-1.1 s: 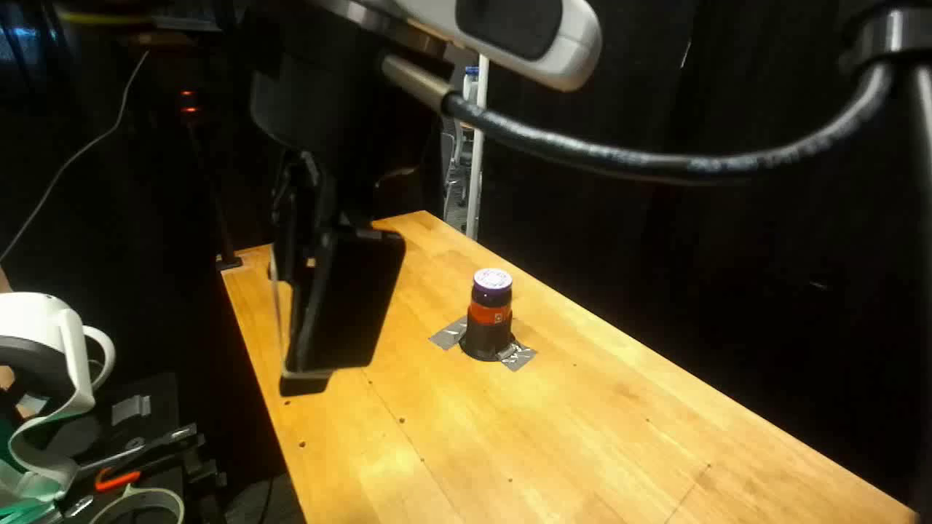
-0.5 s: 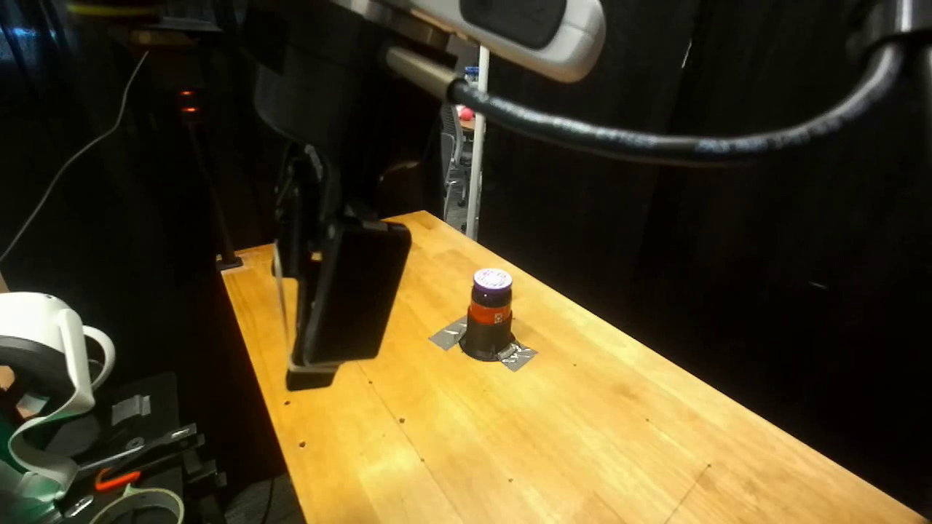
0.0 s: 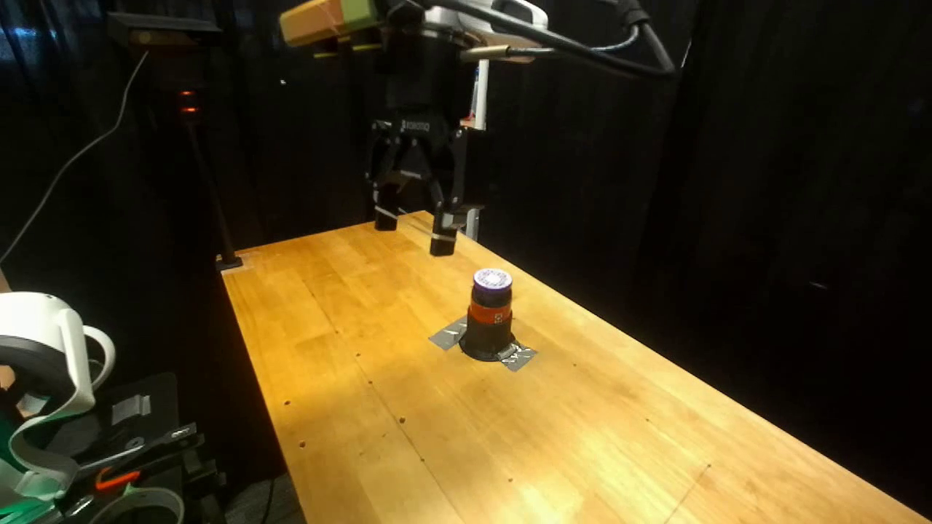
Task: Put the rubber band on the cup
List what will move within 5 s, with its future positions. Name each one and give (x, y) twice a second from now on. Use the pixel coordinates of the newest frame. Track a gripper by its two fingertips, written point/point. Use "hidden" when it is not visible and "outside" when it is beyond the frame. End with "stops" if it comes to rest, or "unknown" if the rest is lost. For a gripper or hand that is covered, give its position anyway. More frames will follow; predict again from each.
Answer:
rubber band: (415, 226) (456, 243) (496, 261) (508, 272) (500, 279) (492, 285) (484, 291) (475, 298) (479, 306) stops
gripper: (443, 257)/(390, 233) (522, 225)/(477, 215) (539, 271)/(499, 252) (526, 296)/(489, 273) (520, 301)/(483, 277) (509, 305)/(472, 280) (500, 313)/(463, 287) (493, 321)/(456, 295) (485, 327)/(461, 310) (472, 322)/(469, 321) (476, 314)/(473, 312)

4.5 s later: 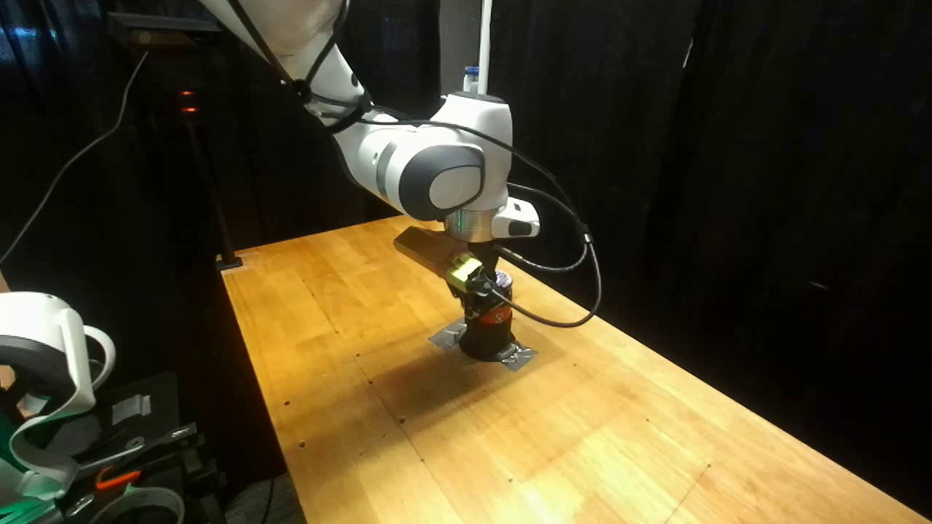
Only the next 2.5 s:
gripper: (472, 322)/(470, 321) (476, 312)/(473, 311) (455, 289)/(451, 288) (457, 301)/(454, 300) (448, 293)/(443, 292) (434, 302)/(424, 300)

